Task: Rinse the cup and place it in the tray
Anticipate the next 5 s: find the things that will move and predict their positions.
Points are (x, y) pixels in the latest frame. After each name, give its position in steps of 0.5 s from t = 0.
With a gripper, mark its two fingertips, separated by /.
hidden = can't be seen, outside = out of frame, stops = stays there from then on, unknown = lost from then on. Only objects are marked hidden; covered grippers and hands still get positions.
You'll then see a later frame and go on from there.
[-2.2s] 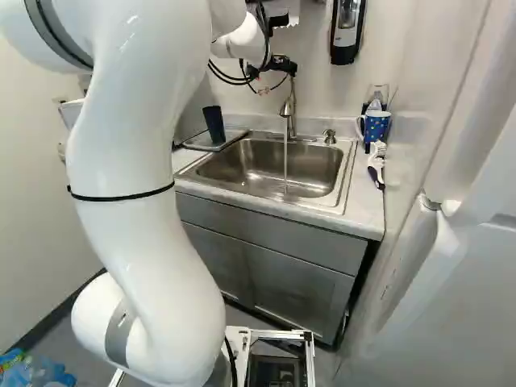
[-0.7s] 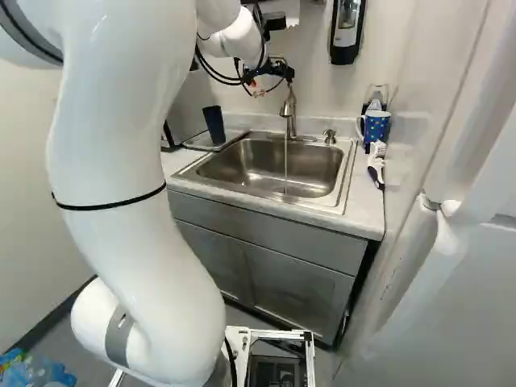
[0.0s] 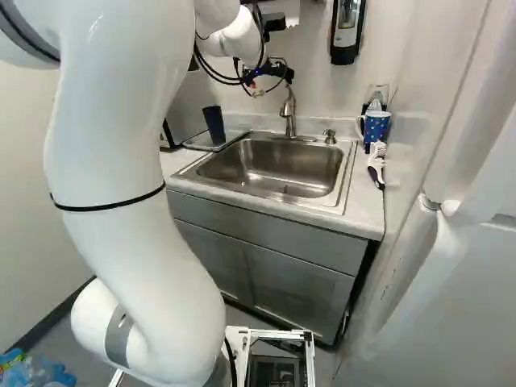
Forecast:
black gripper with orange tips: (254, 87)/(288, 85) (251, 85)/(286, 81) (244, 85)/(280, 81) (238, 90)/(275, 87) (233, 96)/(271, 94) (229, 105)/(269, 105) (228, 118)/(268, 118) (230, 123)/(270, 123) (232, 126)/(273, 126) (235, 129)/(276, 129) (235, 129)/(276, 129)

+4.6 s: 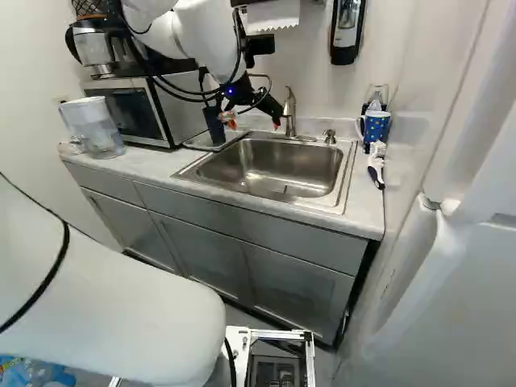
metal faucet handle: (290, 93) (290, 93) (293, 91) (298, 89) (304, 86) stops
black gripper with orange tips: (235, 129)/(276, 129) (235, 129)/(276, 129) (235, 129)/(276, 129) (235, 129)/(276, 129) (235, 129)/(276, 129) (235, 129)/(276, 129) (235, 129)/(276, 129) (234, 130)/(276, 131) (233, 135)/(275, 135) (232, 141)/(272, 142) (230, 151)/(269, 152)

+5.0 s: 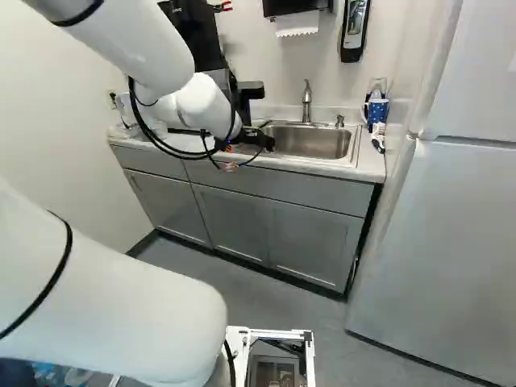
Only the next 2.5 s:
black gripper with orange tips: (230, 151)/(269, 152) (227, 161)/(264, 162) (223, 171)/(261, 172) (219, 178)/(257, 179) (218, 181)/(256, 181) (217, 183)/(254, 183)

